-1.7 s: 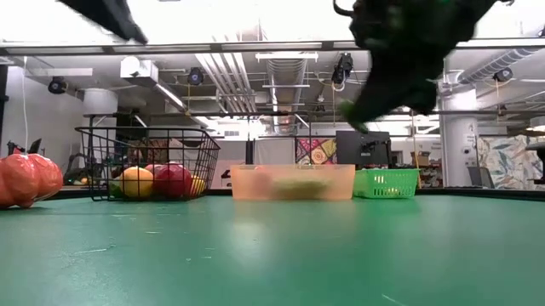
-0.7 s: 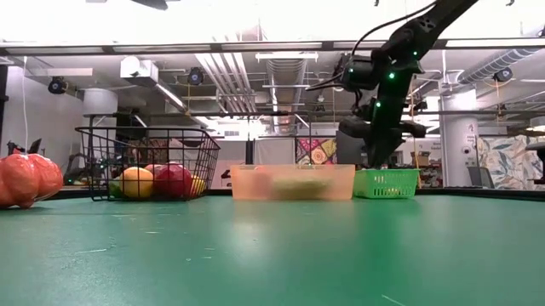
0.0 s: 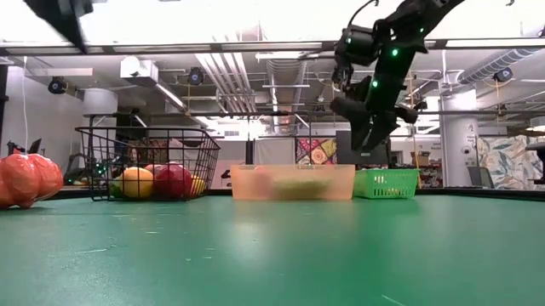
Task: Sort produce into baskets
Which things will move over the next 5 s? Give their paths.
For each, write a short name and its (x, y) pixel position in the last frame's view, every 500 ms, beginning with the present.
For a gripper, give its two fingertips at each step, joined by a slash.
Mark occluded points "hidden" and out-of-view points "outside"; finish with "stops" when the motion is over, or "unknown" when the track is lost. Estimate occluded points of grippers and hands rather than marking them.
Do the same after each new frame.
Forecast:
small greenish fruit: hidden hidden hidden hidden hidden hidden hidden hidden (123, 12) (160, 24) (177, 83)
robot's left gripper: (84, 48)/(61, 19) outside outside outside outside outside outside outside (103, 13)/(100, 8) (164, 12)/(164, 9) (182, 82)/(182, 82)
robot's right gripper: (357, 152)/(369, 152) (346, 142)/(358, 143) (342, 135)/(354, 137) (342, 133)/(354, 135) (341, 133)/(353, 134) (342, 134)/(354, 135) (343, 134)/(355, 135) (343, 134)/(355, 135) (334, 124)/(346, 127) (334, 121)/(344, 126) (339, 119)/(348, 126)

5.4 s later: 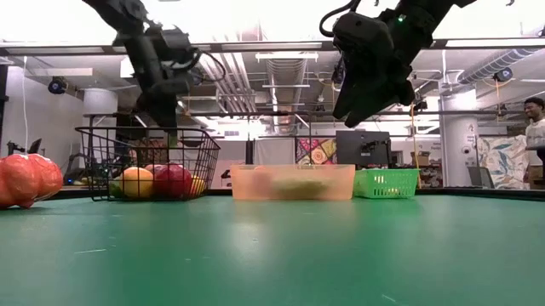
small greenish fruit: (172, 138) (170, 162) (171, 170) hidden hidden hidden hidden hidden hidden hidden hidden
orange pumpkin: (24, 180) (24, 180) (24, 180) (24, 180) (24, 180) (24, 180) (24, 180) (24, 180) (24, 180) (28, 180) (65, 136)
robot's left gripper: (174, 133)/(175, 132) (171, 158)/(172, 159) (172, 156)/(175, 157) (169, 142)/(174, 142) (153, 93)/(156, 87) (58, 81)/(56, 68) (6, 117)/(3, 116) (12, 120)/(11, 137) (5, 146)/(13, 172) outside/(4, 196) (11, 163)/(5, 176)

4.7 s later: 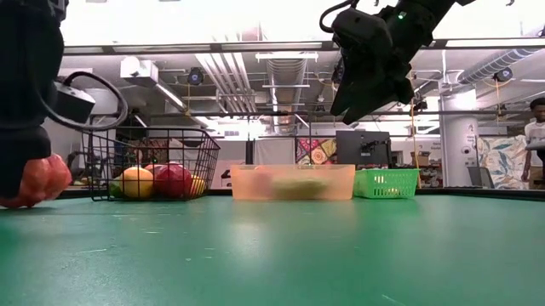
orange pumpkin: (31, 179) (89, 107) (138, 69) (188, 31) (227, 0) hidden hidden (267, 2) (293, 75) (294, 127) (294, 154)
robot's left gripper: (2, 175)/(5, 195) (66, 120)/(60, 120) outside outside outside outside outside (196, 29)/(190, 16) (170, 47)/(169, 37) (164, 53)/(166, 46) (160, 57)/(163, 51)
robot's right gripper: (335, 116)/(345, 123) (328, 109)/(336, 116) outside outside outside outside outside outside (293, 59)/(304, 73) (293, 122)/(307, 128) (290, 153)/(305, 153)

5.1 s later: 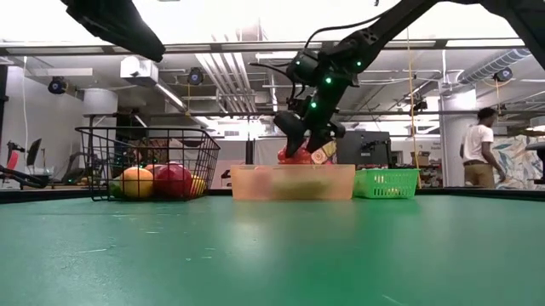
orange pumpkin: (295, 158) (295, 162) (295, 176) stops
robot's left gripper: (160, 59)/(162, 53) (156, 69)/(159, 65) (155, 71)/(159, 67) (155, 71)/(159, 67) (168, 58)/(173, 45) outside outside (126, 18)/outside (129, 49)/(123, 31) (134, 64)/(127, 45) (137, 88)/(134, 76)
robot's right gripper: (290, 156)/(304, 156) (290, 159)/(305, 159) (292, 164)/(310, 163) (295, 163)/(312, 161) (284, 119)/(300, 121) (298, 64)/(306, 78) (334, 11)/(338, 27) (376, 11)/(376, 28) (407, 23)/(403, 39) (430, 23)/(422, 37) (429, 41)/(419, 50)

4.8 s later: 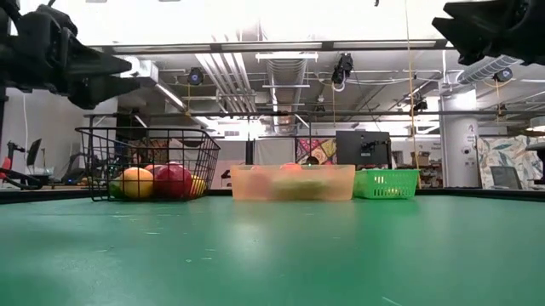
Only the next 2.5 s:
robot's left gripper: (137, 82)/(129, 66) (138, 90)/(135, 80) stops
robot's right gripper: (433, 23)/(423, 33) (428, 54)/(416, 65) stops

